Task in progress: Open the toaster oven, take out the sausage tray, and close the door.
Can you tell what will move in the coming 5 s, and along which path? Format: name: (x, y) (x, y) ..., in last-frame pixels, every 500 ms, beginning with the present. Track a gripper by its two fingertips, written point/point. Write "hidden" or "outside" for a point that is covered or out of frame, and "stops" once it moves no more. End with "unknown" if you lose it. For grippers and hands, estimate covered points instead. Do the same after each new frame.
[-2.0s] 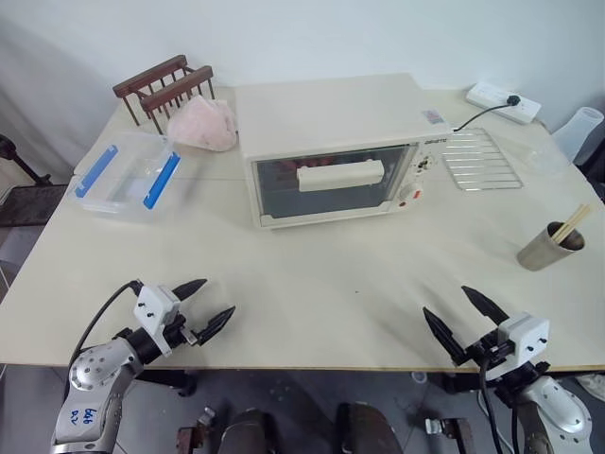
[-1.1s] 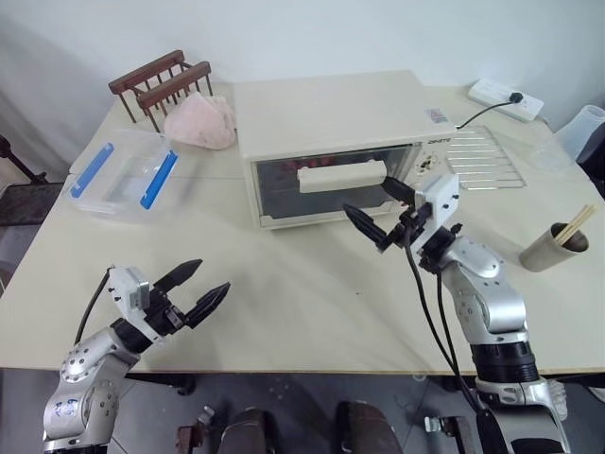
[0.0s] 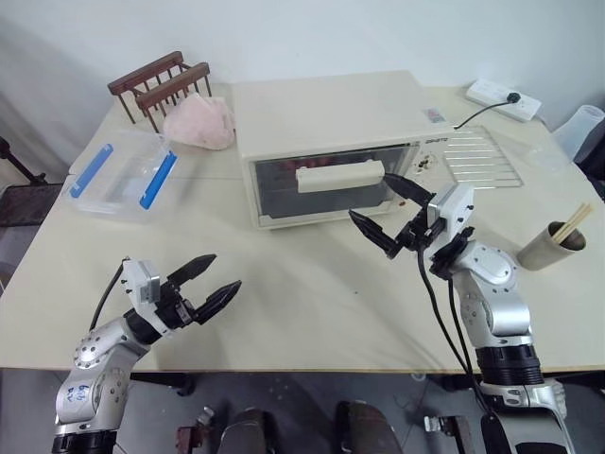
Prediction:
white toaster oven: (337, 149) (331, 148) (335, 149) (342, 150) (345, 151) (351, 152) (339, 150) (335, 149) (330, 149) (330, 149) (336, 149)
glass oven door with white handle: (332, 183) (328, 204) (330, 208) (335, 216) (338, 236) (338, 257) (326, 260) stops
metal tray: (319, 170) (312, 169) (315, 170) (321, 170) (324, 170) (327, 170) (317, 170) (314, 169) (310, 171) (312, 179) (320, 196)
red sausage: (295, 171) (291, 169) (293, 170) (299, 171) (302, 171) (306, 170) (296, 170) (293, 169) (290, 171) (291, 180) (293, 200)
red sausage: (298, 164) (294, 162) (296, 162) (302, 163) (305, 163) (308, 162) (299, 162) (296, 161) (293, 162) (293, 170) (296, 187)
red sausage: (331, 156) (327, 155) (330, 156) (337, 157) (340, 157) (343, 157) (333, 156) (330, 155) (327, 156) (330, 165) (341, 184)
left gripper: (216, 254)/(241, 281) (230, 238)/(251, 266) (255, 205)/(262, 222) (275, 189)/(273, 196) (281, 222)/(281, 227) (283, 250)/(284, 255) (245, 243)/(259, 267) (234, 238)/(256, 271) (239, 230)/(262, 262) (244, 205)/(269, 236) (237, 195)/(262, 224)
right gripper: (349, 211)/(382, 175) (353, 254)/(381, 210) (349, 261)/(378, 216) (355, 271)/(386, 227) (437, 285)/(472, 247) (374, 241)/(406, 196) (317, 205)/(341, 166) (326, 194)/(333, 168) (327, 187)/(328, 178) (329, 197)/(330, 193) (339, 225)/(339, 220)

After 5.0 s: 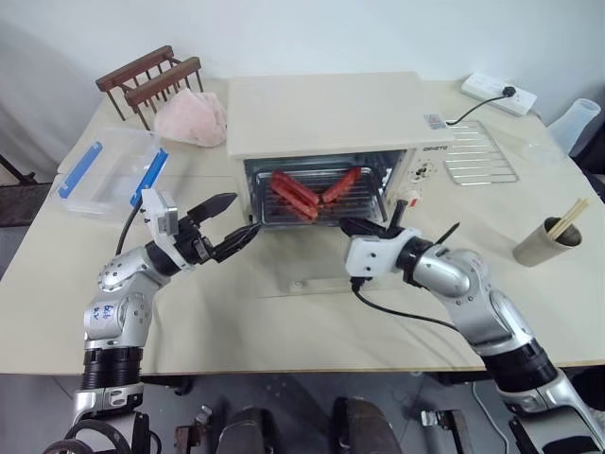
glass oven door with white handle: (323, 260) (330, 258) (330, 258) (331, 258) (332, 257) (332, 257) (332, 257) (329, 257) (325, 257) (332, 251) (330, 222)
metal tray: (320, 196) (329, 222) (337, 234) (333, 238) (322, 237) (307, 237) (292, 237) (250, 260) (188, 281) (131, 274) (144, 273)
red sausage: (293, 200) (302, 224) (307, 235) (302, 241) (290, 243) (274, 247) (258, 250) (219, 278) (165, 306) (120, 306) (133, 304)
red sausage: (296, 187) (305, 210) (311, 221) (306, 227) (293, 230) (275, 234) (258, 239) (217, 265) (159, 293) (110, 298) (124, 294)
red sausage: (341, 184) (355, 209) (360, 217) (353, 219) (343, 218) (333, 222) (323, 226) (267, 242) (186, 255) (111, 258) (124, 254)
left gripper: (237, 195)/(262, 224) (244, 207)/(261, 229) (262, 234)/(265, 244) (274, 248)/(274, 254) (276, 253)/(277, 260) (269, 256)/(269, 264) (262, 259)/(261, 267) (226, 285)/(224, 295) (175, 313)/(175, 324) (135, 311)/(140, 320) (146, 307)/(150, 316)
right gripper: (339, 225)/(339, 220) (351, 253)/(350, 248) (358, 263)/(358, 258) (357, 266)/(356, 261) (357, 267)/(357, 254) (363, 271)/(369, 243) (369, 276)/(380, 233) (394, 276)/(403, 243) (415, 271)/(415, 268) (377, 271)/(376, 267) (392, 236)/(393, 231)

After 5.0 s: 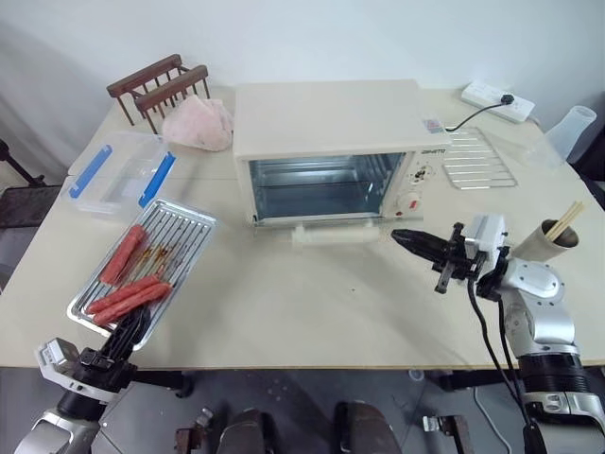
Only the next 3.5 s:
white toaster oven: (338, 152) (344, 152) (353, 153) (359, 154) (368, 156) (372, 160) (350, 158) (349, 154)
glass oven door with white handle: (330, 224) (332, 193) (340, 188) (345, 189) (354, 190) (358, 193) (338, 191) (337, 190)
metal tray: (143, 272) (162, 277) (247, 288) (319, 290) (353, 289) (360, 287) (344, 283) (341, 287)
red sausage: (132, 304) (145, 305) (216, 305) (280, 301) (315, 293) (329, 289) (324, 272) (322, 275)
red sausage: (123, 294) (138, 295) (214, 292) (283, 286) (319, 281) (331, 279) (325, 263) (322, 265)
red sausage: (123, 254) (143, 255) (227, 258) (305, 265) (344, 276) (354, 276) (346, 261) (344, 263)
left gripper: (146, 306)/(149, 316) (157, 311)/(160, 320) (221, 317)/(220, 325) (282, 309)/(280, 316) (315, 299)/(312, 305) (327, 295)/(325, 301) (311, 294)/(309, 302) (222, 281)/(230, 316)
right gripper: (391, 236)/(392, 231) (395, 247)/(399, 235) (421, 300)/(435, 261) (446, 336)/(468, 289) (458, 351)/(483, 304) (456, 349)/(483, 303) (452, 347)/(477, 300) (454, 339)/(473, 288)

